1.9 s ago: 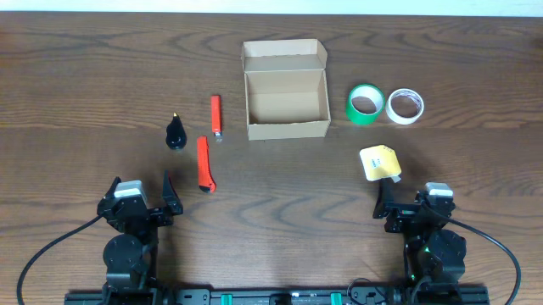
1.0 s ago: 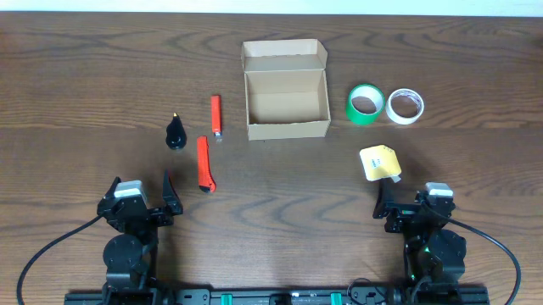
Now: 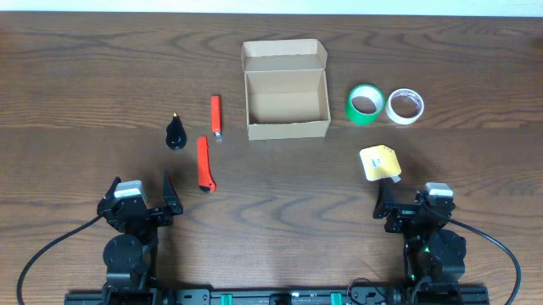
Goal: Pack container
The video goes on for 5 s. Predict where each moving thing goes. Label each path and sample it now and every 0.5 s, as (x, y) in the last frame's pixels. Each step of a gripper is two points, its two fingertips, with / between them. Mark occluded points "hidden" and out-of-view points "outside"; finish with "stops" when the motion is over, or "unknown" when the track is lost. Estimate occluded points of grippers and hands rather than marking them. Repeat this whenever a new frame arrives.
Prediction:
robot's right gripper: (384, 180)/(427, 183) (384, 180)/(427, 183) (384, 180)/(427, 183) (380, 181)/(423, 182) (396, 132)/(443, 137) (391, 26)/(440, 27) (376, 53)/(415, 63) (376, 72)/(406, 80) (374, 93)/(395, 99) (363, 106)/(382, 109) (375, 106)/(375, 106)

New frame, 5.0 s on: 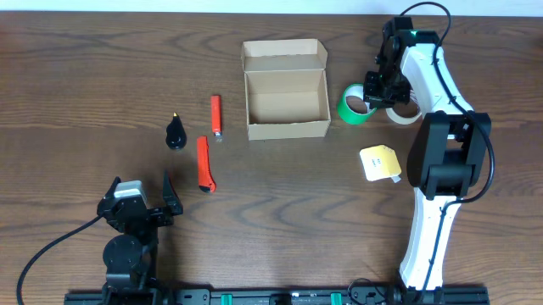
green tape roll: (356, 104) (362, 79) (336, 57) (295, 66) (273, 89) (273, 97) (274, 103) stops
robot's right gripper: (375, 106)/(375, 106) (378, 91)/(378, 91) (377, 43)/(377, 43) (297, 60)/(297, 60) (289, 84)/(289, 84) (288, 94)/(288, 94) (283, 99)/(294, 95) (290, 56)/(311, 51) (408, 42)/(432, 48) (420, 88)/(439, 97) (409, 106)/(425, 113)

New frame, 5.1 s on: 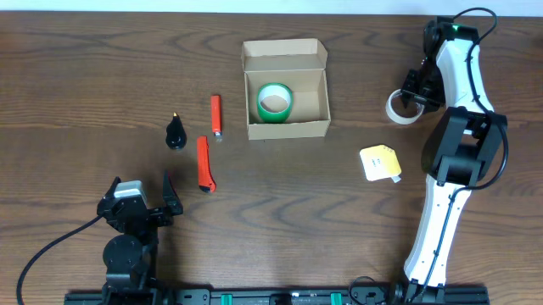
white tape roll: (405, 106) (400, 103) (399, 101) (375, 28) (288, 49) (274, 75) (272, 89) (271, 95) stops
robot's right gripper: (409, 106)/(425, 112) (416, 110)/(417, 111) (416, 108)/(416, 108) (390, 29)/(390, 29) (306, 48)/(306, 48) (290, 75)/(290, 75) (287, 89)/(287, 89) (284, 93)/(287, 92) (280, 94)/(296, 90) (336, 22)/(369, 17) (392, 75)/(426, 76)

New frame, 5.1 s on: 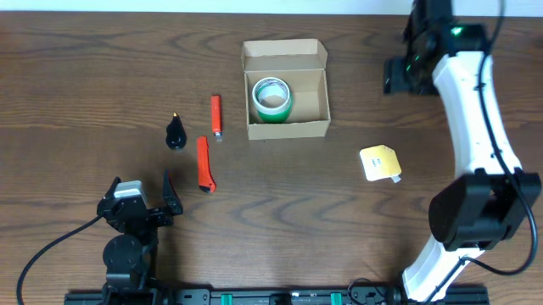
yellow sticky note pack: (380, 163) (380, 163) (380, 163) (380, 163) (380, 162) (377, 156) (370, 115) (320, 73) (279, 67) (274, 87) (275, 95)
robot's right gripper: (388, 87)/(421, 88) (369, 142)/(408, 138) (361, 155)/(397, 148) (361, 161)/(395, 152) (362, 169)/(394, 160) (364, 163)/(391, 158) (361, 114)/(390, 110) (312, 67)/(342, 56) (267, 70)/(294, 55) (264, 93)/(287, 80) (264, 100)/(287, 87)

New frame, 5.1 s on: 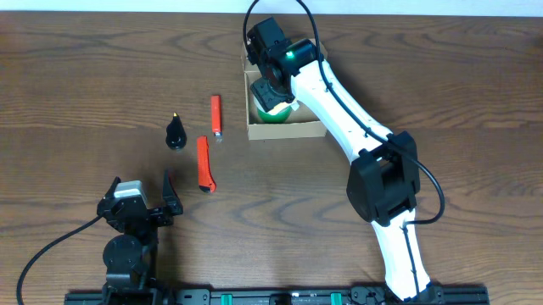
robot's left gripper: (120, 180)/(165, 173) (120, 180)/(165, 173) (120, 180)/(165, 173) (120, 180)/(165, 173) (120, 180)/(165, 173) (133, 180)/(176, 176) (122, 158)/(170, 151) (149, 112)/(192, 106) (166, 116)/(204, 109) (184, 114)/(217, 114) (204, 113)/(234, 114)
robot's right gripper: (264, 100)/(286, 87) (255, 98)/(285, 79) (255, 84)/(282, 67) (296, 35)/(341, 17) (449, 23)/(498, 34) (439, 31)/(484, 43) stops

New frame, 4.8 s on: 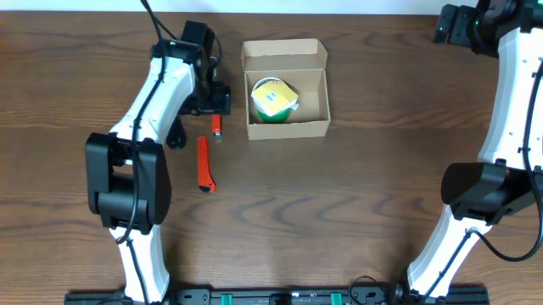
small red stapler with metal tip: (216, 117) (216, 117) (216, 117) (216, 117) (216, 117) (214, 118) (212, 120) (235, 109) (268, 93) (298, 83) (304, 95)
robot's left gripper: (193, 111)/(225, 111) (207, 120)/(236, 121) (210, 116)/(232, 116) (205, 115)/(224, 114) (205, 117)/(223, 117) (208, 121)/(221, 121) (211, 125)/(215, 125) (207, 87)/(212, 87) (247, 73)/(252, 73) (293, 85)/(299, 85) (303, 97)/(308, 97)

